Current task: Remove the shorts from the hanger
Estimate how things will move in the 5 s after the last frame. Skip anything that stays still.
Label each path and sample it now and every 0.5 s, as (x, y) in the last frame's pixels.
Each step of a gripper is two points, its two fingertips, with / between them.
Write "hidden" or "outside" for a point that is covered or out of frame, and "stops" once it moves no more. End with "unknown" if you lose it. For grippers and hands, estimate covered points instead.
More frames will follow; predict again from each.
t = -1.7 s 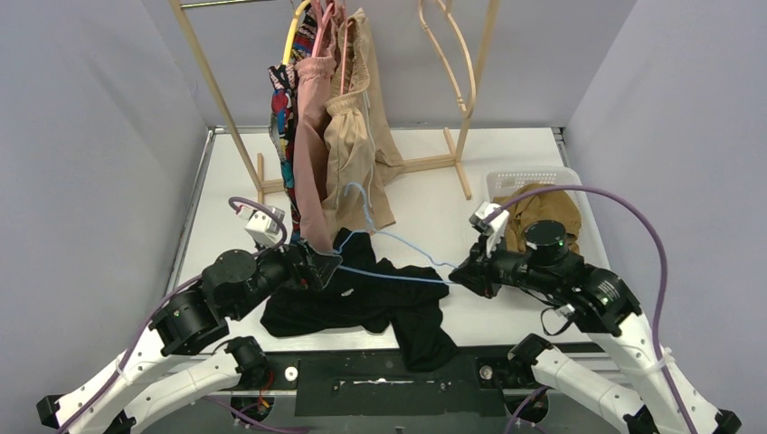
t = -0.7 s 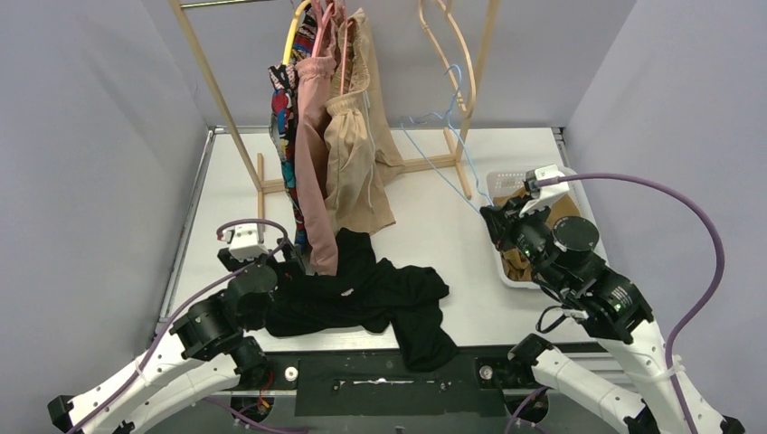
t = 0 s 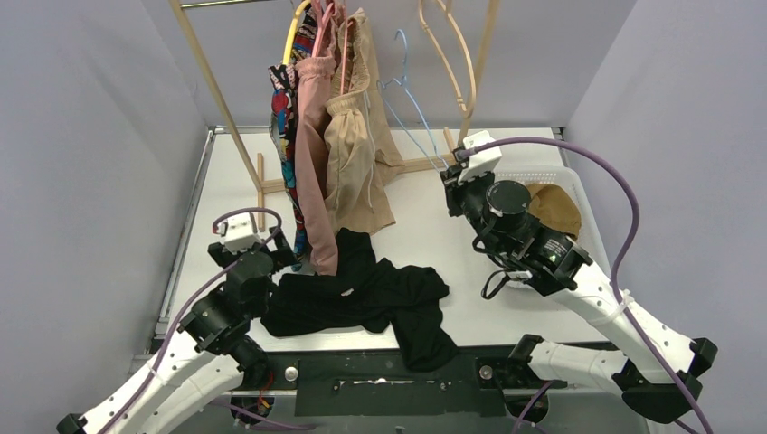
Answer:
blue wire hanger: (412, 106) (416, 86) (420, 66) (423, 48) (421, 49) stops
robot's left gripper: (246, 246)/(282, 237) (225, 244)/(259, 228) (236, 244)/(270, 232) (235, 241)/(269, 229) (236, 241)/(270, 230) (236, 241)/(271, 230) (236, 242)/(270, 231) stops
robot's right gripper: (442, 172)/(442, 172) (452, 130)/(452, 130) (450, 95)/(451, 95) (449, 106)/(450, 106) (443, 122)/(468, 114) (451, 160)/(487, 145) (446, 213)/(475, 191) (419, 256)/(442, 238) (398, 268)/(421, 249) (391, 278)/(410, 253) (377, 299)/(396, 273)

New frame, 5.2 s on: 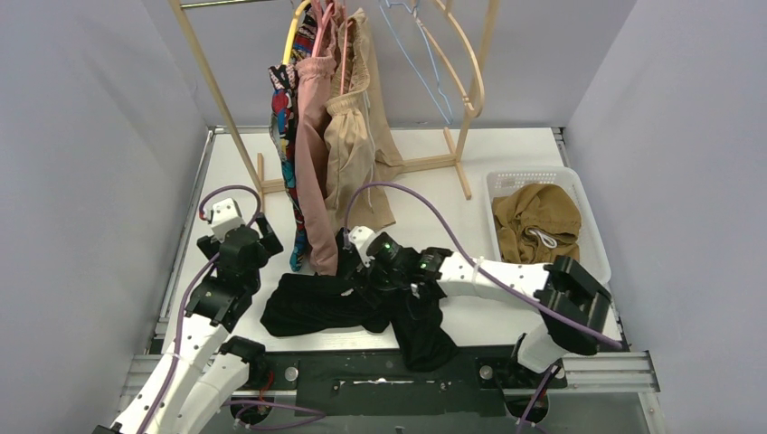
black shorts: (363, 300) (363, 300) (363, 300) (363, 302) (376, 292) (378, 296) (378, 299) (379, 299) stops
robot's right gripper: (364, 293)/(384, 267) (380, 283)/(380, 283) (379, 274)/(399, 251) (377, 287)/(380, 282) (393, 237)/(393, 236) (397, 274)/(398, 273) (386, 319)/(404, 295) (384, 281)/(410, 267) (366, 296)/(367, 294) (343, 326)/(363, 301) (358, 318)/(379, 296)

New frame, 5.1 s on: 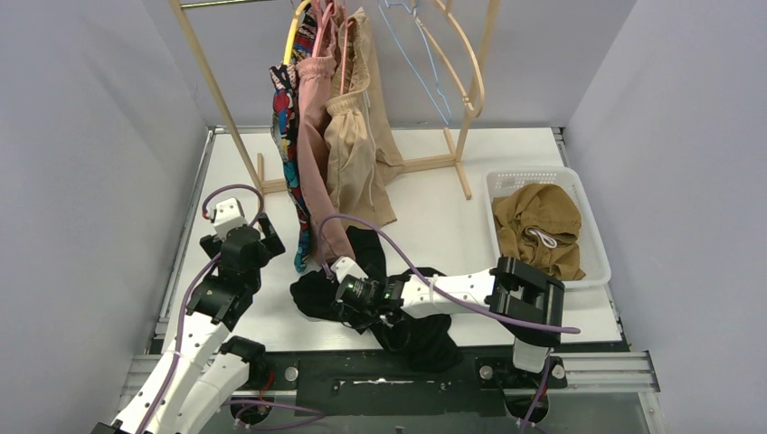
black shorts: (382, 305) (385, 302) (397, 277) (411, 294) (415, 296) (421, 288) (435, 268) (449, 249) (497, 226) (548, 196) (541, 203)
robot's right gripper: (359, 317)/(378, 297) (368, 296)/(370, 294) (385, 252)/(388, 250) (413, 276)/(417, 275) (398, 287)/(432, 281) (397, 301)/(421, 296) (411, 283)/(416, 282) (453, 241)/(459, 241) (507, 217)/(513, 219) (561, 184)/(567, 187) (542, 197)/(546, 200)

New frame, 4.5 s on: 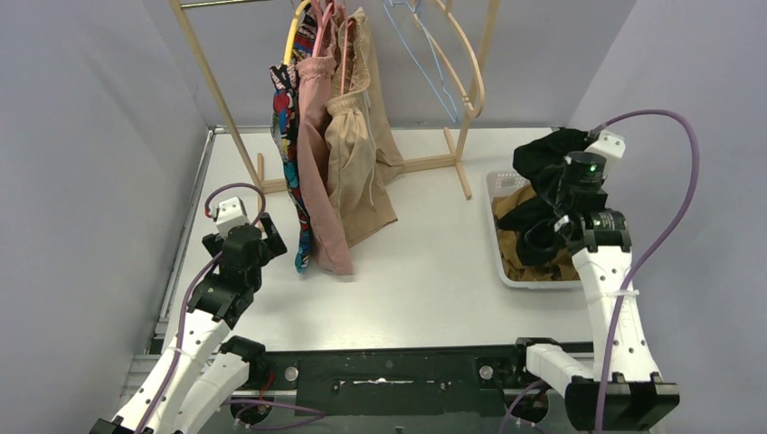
black shorts: (548, 195) (541, 203) (534, 210) (527, 219) (527, 219) (527, 221) (525, 221) (523, 222) stops
robot's right gripper: (561, 185)/(567, 187) (543, 195)/(547, 198) (525, 225)/(530, 228) (517, 219)/(523, 222) (519, 197)/(546, 207) (502, 215)/(516, 220) (499, 216)/(517, 222) (526, 185)/(545, 193) (496, 209)/(513, 214) (513, 194)/(539, 203) (504, 238)/(530, 250)

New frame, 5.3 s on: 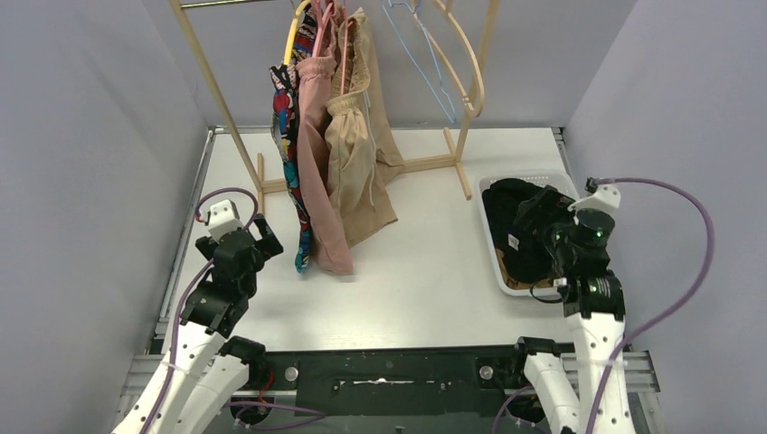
beige shorts: (360, 138) (360, 138) (360, 138) (360, 138) (360, 138) (360, 138) (360, 138) (367, 136) (368, 133) (371, 129) (376, 126)
pink wire hanger: (346, 50) (346, 50) (346, 50) (346, 50) (346, 50) (346, 50) (346, 50) (354, 52) (355, 51) (362, 47) (372, 42)
robot's right gripper: (521, 204)/(554, 219) (482, 224)/(502, 231) (429, 240)/(450, 238) (370, 229)/(405, 219) (355, 186)/(395, 179) (343, 153)/(381, 147) (330, 131)/(364, 126) (369, 118)/(394, 117) (349, 118)/(377, 113) (371, 114)/(372, 113) (375, 98)/(377, 98)

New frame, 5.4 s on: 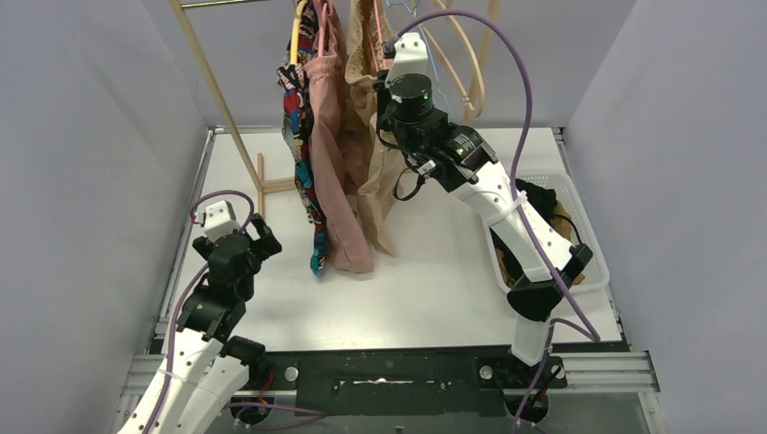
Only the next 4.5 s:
beige shorts: (379, 123) (392, 156) (404, 192) (410, 236) (416, 264) (409, 274) (398, 274) (388, 287) (385, 298) (382, 298)
pink wire hanger: (379, 38) (389, 78) (400, 135) (402, 194) (393, 211) (372, 221) (354, 226) (349, 246) (348, 257) (345, 249)
robot's left gripper: (234, 243)/(267, 230) (234, 243)/(267, 230) (235, 243)/(268, 230) (242, 240)/(276, 229) (247, 238)/(280, 229) (231, 238)/(263, 225) (227, 238)/(259, 225) (222, 239)/(254, 224) (226, 238)/(256, 225) (284, 239)/(308, 236)
robot's right gripper: (382, 96)/(384, 96) (394, 153)/(396, 152) (434, 195)/(436, 194) (442, 260)/(443, 259) (460, 268)/(461, 266) (417, 274)/(418, 272) (418, 256)/(418, 254) (428, 249)/(428, 247) (410, 278)/(410, 276) (404, 281)/(404, 280)

